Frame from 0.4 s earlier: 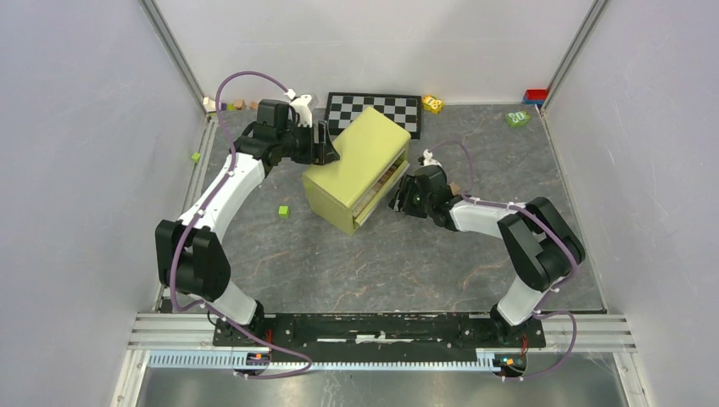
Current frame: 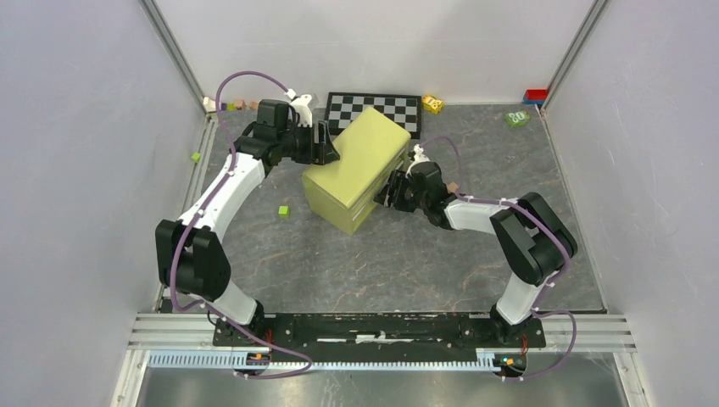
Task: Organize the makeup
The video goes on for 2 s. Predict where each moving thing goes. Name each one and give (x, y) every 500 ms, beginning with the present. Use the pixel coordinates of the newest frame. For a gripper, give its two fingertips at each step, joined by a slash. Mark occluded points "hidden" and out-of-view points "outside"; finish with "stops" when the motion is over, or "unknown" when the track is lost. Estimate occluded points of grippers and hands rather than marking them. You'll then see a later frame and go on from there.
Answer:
robot's left gripper: (322, 155)/(341, 158) (318, 156)/(339, 159) (280, 154)/(313, 155) (263, 168)/(297, 166) (246, 167)/(282, 161)
robot's right gripper: (375, 198)/(388, 201) (393, 199)/(411, 198) (424, 213)/(453, 201) (430, 209)/(459, 193) (444, 186)/(479, 174)

